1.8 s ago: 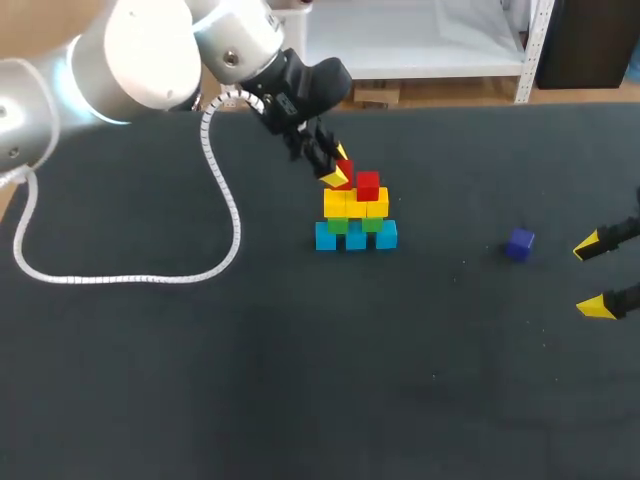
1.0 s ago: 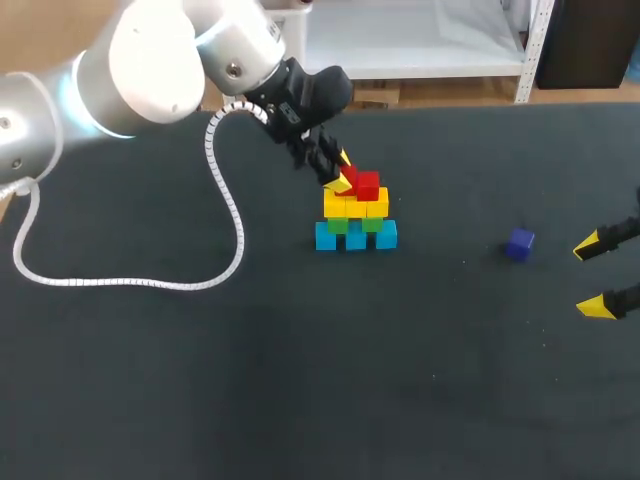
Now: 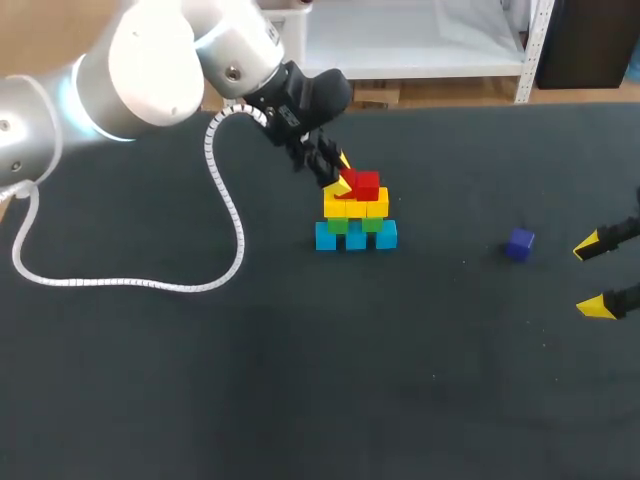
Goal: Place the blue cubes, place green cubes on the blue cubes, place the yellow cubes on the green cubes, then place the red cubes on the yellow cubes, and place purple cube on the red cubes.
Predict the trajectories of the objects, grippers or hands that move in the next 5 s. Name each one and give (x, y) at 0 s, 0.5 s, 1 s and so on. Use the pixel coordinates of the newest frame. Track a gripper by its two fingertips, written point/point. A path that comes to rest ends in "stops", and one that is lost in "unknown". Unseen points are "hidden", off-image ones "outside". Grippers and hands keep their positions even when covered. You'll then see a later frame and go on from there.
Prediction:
robot's left gripper: (347, 176)/(345, 189) (346, 178)/(345, 191) (347, 179)/(346, 192) (347, 180)/(346, 193) (347, 169)/(345, 201) (346, 164)/(344, 202) (348, 159)/(347, 197) (349, 158)/(347, 196) stops

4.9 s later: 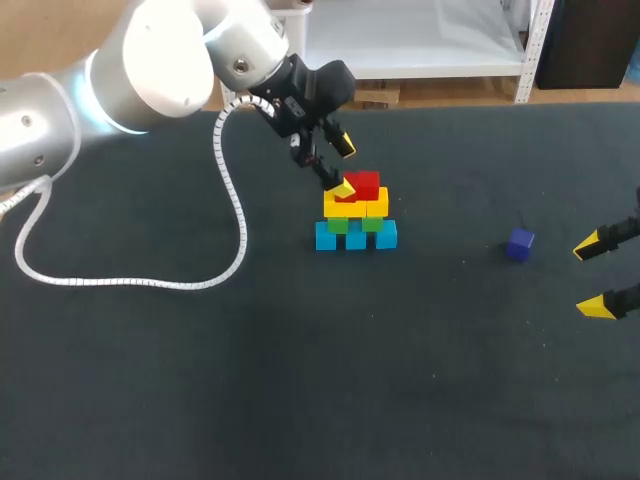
robot's left gripper: (350, 155)/(349, 192) (350, 152)/(349, 189) (331, 137)/(330, 176) (286, 150)/(284, 191) (232, 162)/(227, 206) (199, 173)/(188, 221) stops
robot's right gripper: (582, 307)/(579, 256) (582, 307)/(579, 256) (582, 307)/(579, 256) (582, 307)/(579, 256) (582, 307)/(579, 256) (582, 307)/(579, 256) (582, 307)/(579, 256) (577, 284)/(584, 234) (544, 272)/(558, 227) (523, 264)/(537, 224) (517, 257)/(529, 229)

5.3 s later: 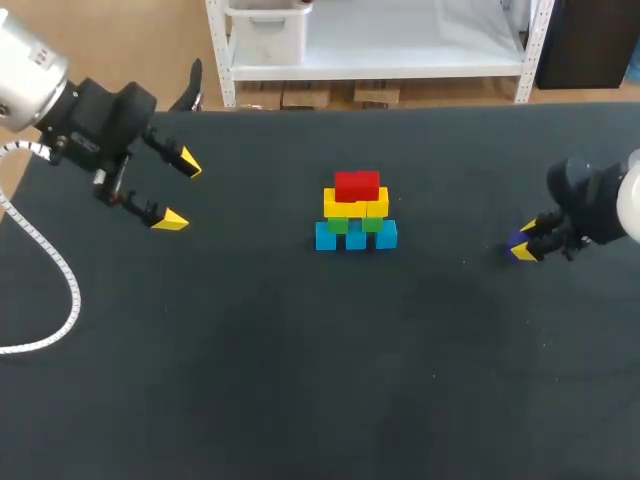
purple cube: (520, 245) (516, 236) (501, 182) (444, 161) (401, 151) (383, 159) (364, 166) (359, 169) stops
robot's right gripper: (518, 253)/(523, 239) (516, 243)/(518, 229) (502, 189)/(500, 172) (448, 155)/(446, 136) (388, 161)/(386, 144) (360, 174)/(360, 158) stops

